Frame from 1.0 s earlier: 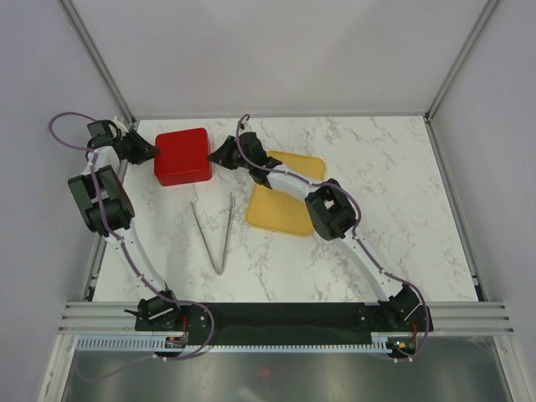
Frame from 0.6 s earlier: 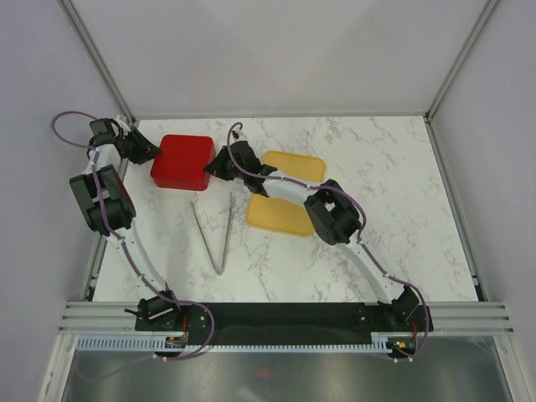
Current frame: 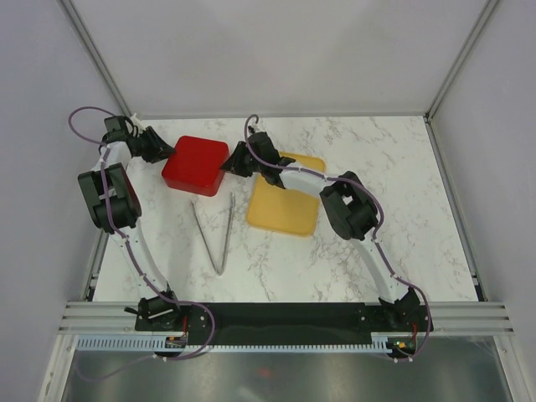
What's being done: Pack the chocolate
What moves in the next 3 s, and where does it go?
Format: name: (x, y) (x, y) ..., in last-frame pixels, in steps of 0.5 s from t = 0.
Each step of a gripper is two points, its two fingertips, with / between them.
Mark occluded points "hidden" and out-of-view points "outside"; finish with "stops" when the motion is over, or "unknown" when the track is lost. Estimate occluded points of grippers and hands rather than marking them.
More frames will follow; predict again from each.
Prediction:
red square box: (196, 166) (195, 166) (195, 166) (191, 167) (185, 168) stops
robot's left gripper: (172, 155)/(176, 152) (172, 155)/(176, 152) (171, 156)/(175, 152) (155, 164)/(161, 157) (158, 158)/(167, 151) (167, 165)/(176, 158) (209, 150)/(228, 154)
robot's right gripper: (223, 167)/(226, 169) (209, 145)/(210, 146) (214, 153)/(216, 154) (216, 146)/(219, 146) (231, 149)/(235, 149) (256, 152)/(278, 153) (317, 156)/(348, 159)

